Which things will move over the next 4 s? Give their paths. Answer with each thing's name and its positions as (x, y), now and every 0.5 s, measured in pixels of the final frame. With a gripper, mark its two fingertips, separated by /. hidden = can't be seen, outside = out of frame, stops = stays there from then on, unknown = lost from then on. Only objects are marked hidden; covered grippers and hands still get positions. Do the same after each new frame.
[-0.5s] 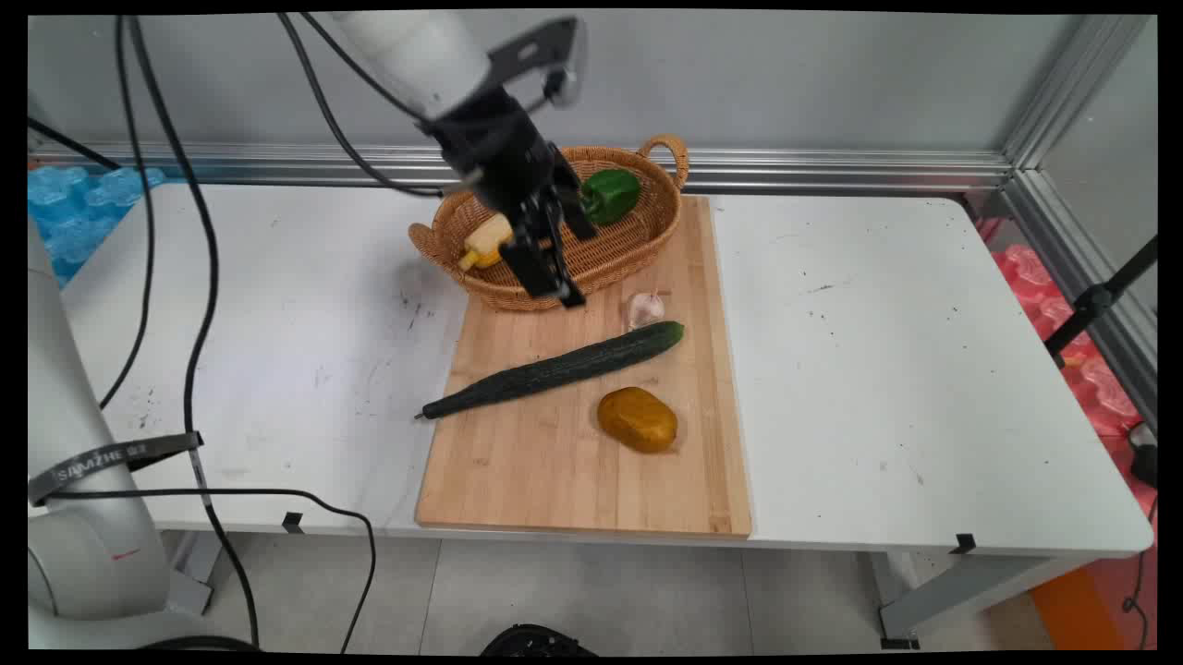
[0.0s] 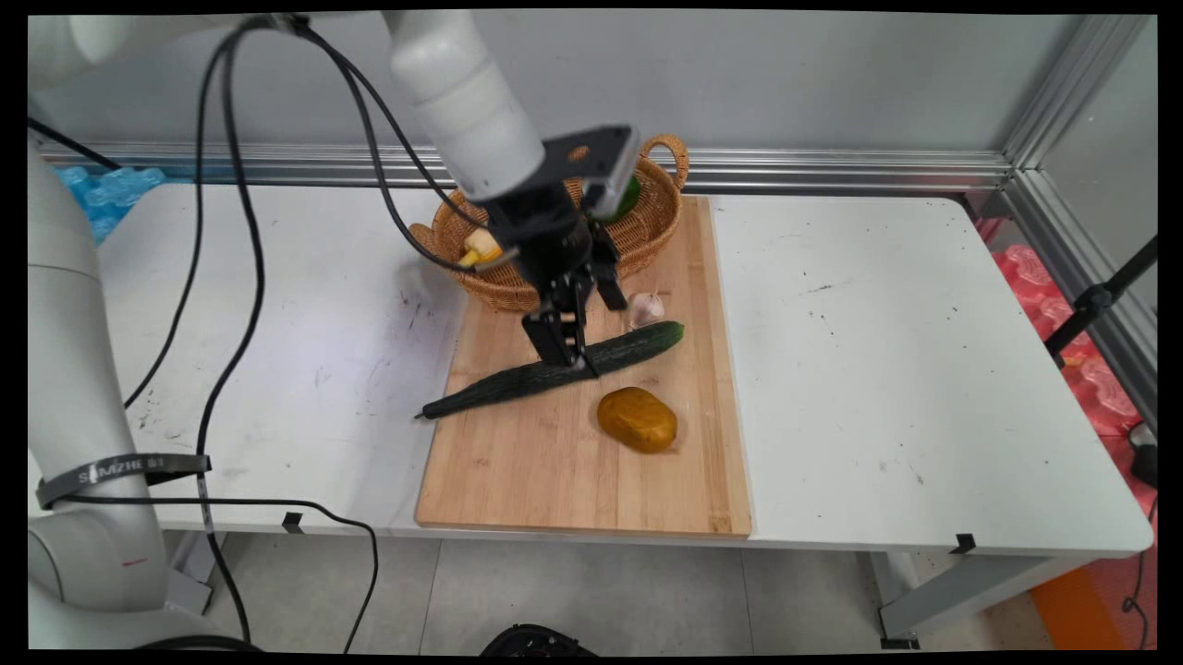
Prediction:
yellow-brown potato: (636, 419) (638, 417) (640, 415) (640, 402) (634, 343) (623, 279) (600, 216) (579, 183) (571, 174)
robot gripper: (573, 366)/(617, 308) (592, 388)/(629, 338) (610, 409)/(641, 367) (624, 415)/(648, 378) (620, 358)/(636, 319) (611, 296)/(619, 255) (593, 233)/(593, 195) (581, 196)/(576, 165) (577, 185)/(569, 155)

